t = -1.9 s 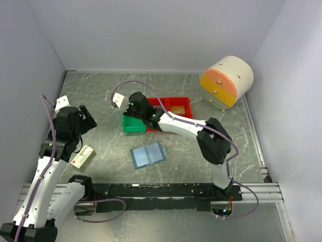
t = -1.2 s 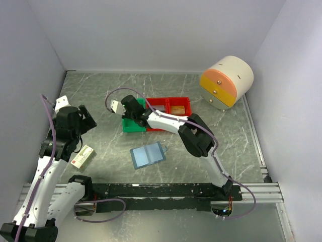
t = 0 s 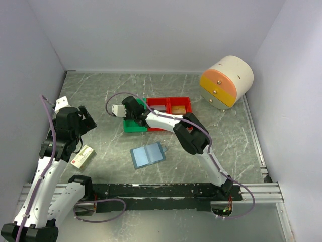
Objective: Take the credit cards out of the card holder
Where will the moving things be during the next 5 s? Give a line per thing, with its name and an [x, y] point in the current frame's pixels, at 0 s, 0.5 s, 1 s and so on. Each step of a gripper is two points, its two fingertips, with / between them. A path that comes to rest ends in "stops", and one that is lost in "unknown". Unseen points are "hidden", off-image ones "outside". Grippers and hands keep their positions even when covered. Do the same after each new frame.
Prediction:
robot's right gripper: [135, 110]/[136, 108] [136, 111]/[136, 107] [136, 112]/[136, 105] [135, 113]/[137, 103] [134, 114]/[137, 102] [136, 102]/[150, 90] [144, 116]/[160, 113] [136, 145]/[146, 141] [135, 156]/[146, 152] [136, 155]/[143, 152] [132, 156]/[144, 152]

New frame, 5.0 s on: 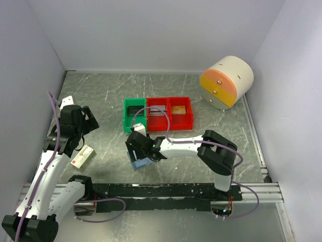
blue card holder: [144, 155] [144, 155] [144, 155] [143, 154] [143, 154] [144, 154] [143, 154] [139, 155] [136, 156] stops
robot's left gripper: [78, 129]/[94, 121] [78, 129]/[95, 121] [78, 129]/[95, 121] [94, 132]/[109, 126] [117, 147]/[128, 142] [126, 158]/[137, 154] [130, 161]/[138, 158] [136, 156]/[138, 156] [137, 156]/[137, 156] [137, 156]/[137, 156] [134, 156]/[134, 156]
robot's right gripper: [132, 156]/[144, 152] [133, 157]/[143, 152] [135, 155]/[142, 152] [131, 155]/[141, 151] [142, 144]/[152, 141] [148, 152]/[156, 150] [149, 152]/[156, 150] [149, 154]/[151, 154] [143, 153]/[146, 153] [140, 153]/[143, 153] [142, 154]/[148, 154]

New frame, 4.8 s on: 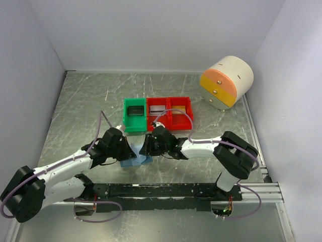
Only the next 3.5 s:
blue card holder: [136, 155] [135, 156] [135, 156] [131, 156] [135, 155] [142, 153] stops
robot's left gripper: [136, 156]/[136, 156] [133, 157]/[133, 157] [133, 157]/[133, 157] [133, 157]/[133, 157] [132, 157]/[134, 156] [120, 148]/[132, 146] [105, 137]/[121, 133] [74, 119]/[92, 111]
robot's right gripper: [140, 152]/[145, 152] [141, 154]/[148, 154] [141, 155]/[147, 155] [136, 154]/[139, 154] [144, 151]/[144, 151] [156, 141]/[164, 141] [170, 124]/[184, 125] [187, 113]/[206, 114]

